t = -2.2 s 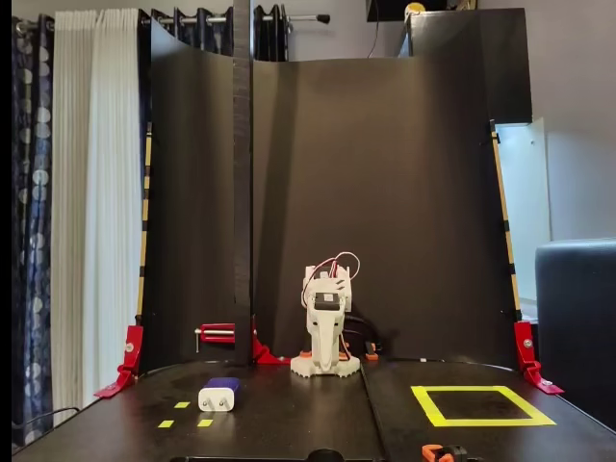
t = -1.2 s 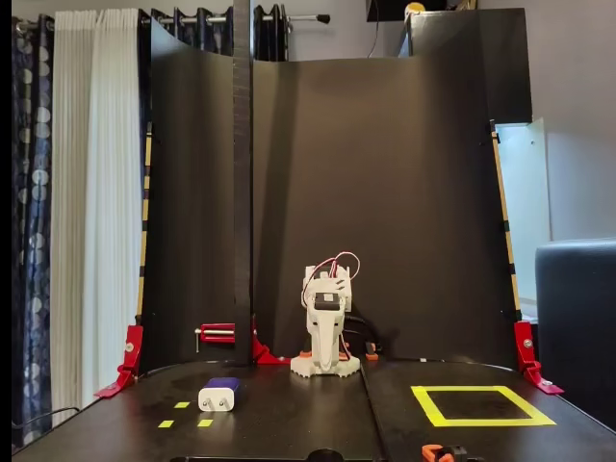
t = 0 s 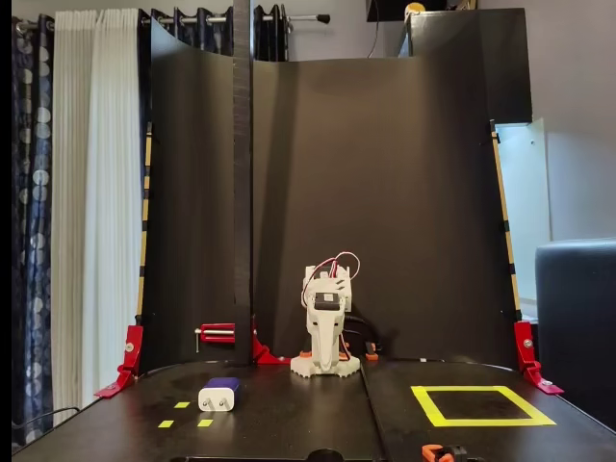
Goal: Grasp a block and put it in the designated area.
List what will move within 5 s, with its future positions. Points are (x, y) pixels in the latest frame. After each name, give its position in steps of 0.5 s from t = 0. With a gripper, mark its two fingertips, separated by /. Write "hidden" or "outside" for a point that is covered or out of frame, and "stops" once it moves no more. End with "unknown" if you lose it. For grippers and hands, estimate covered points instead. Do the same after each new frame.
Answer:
gripper: (329, 374)/(329, 374) (329, 374)/(329, 374) (312, 334)/(312, 334) (296, 323)/(296, 323) (276, 341)/(276, 341) (242, 342)/(242, 342) (213, 361)/(213, 361) (205, 365)/(205, 365) (200, 369)/(244, 373) (200, 377)/(247, 380) (200, 395)/(247, 396)

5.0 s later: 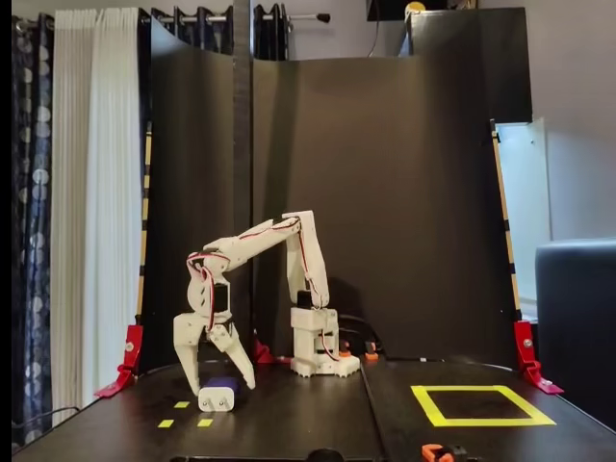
blue and white charger plug: (219, 395) (215, 395) (214, 390) (218, 377) (230, 351) (281, 357) (331, 363) (374, 368) (412, 374) (451, 379) (468, 384)
gripper: (200, 395)/(247, 396) (196, 402)/(243, 404) (198, 407)/(229, 408) (205, 387)/(236, 388) (216, 363)/(248, 364) (243, 372)/(277, 374) (305, 380)/(341, 381) (382, 379)/(418, 378) (430, 385)/(464, 383) (447, 392)/(479, 390) (450, 406)/(483, 404)

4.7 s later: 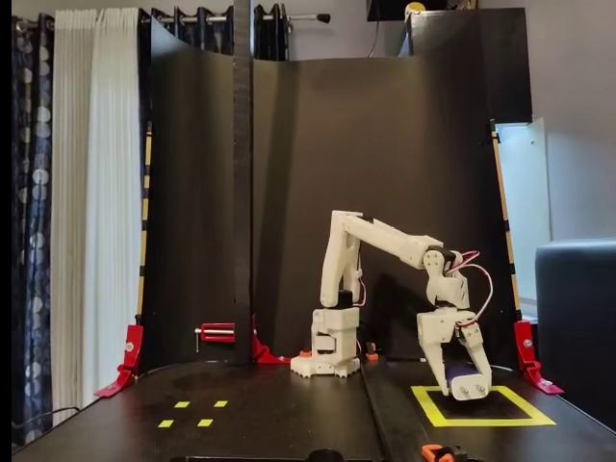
blue and white charger plug: (466, 381) (469, 386) (473, 392) stops
gripper: (450, 395)/(482, 393) (452, 407)/(485, 405) (454, 408)/(487, 406) (454, 408)/(489, 406) (453, 404)/(508, 402) (446, 388)/(500, 386) (447, 359)/(502, 350) (431, 336)/(470, 325) (389, 297)/(389, 297) (339, 247)/(339, 247) (324, 255)/(324, 255)

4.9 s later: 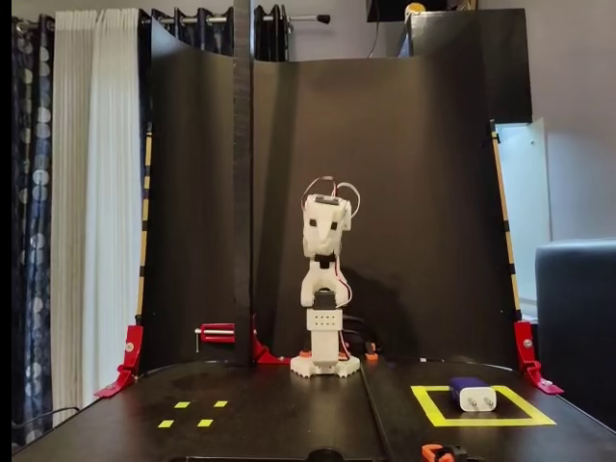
gripper: (324, 249)/(324, 249) (327, 298)/(327, 298) (337, 335)/(337, 335) (339, 369)/(339, 369) stops

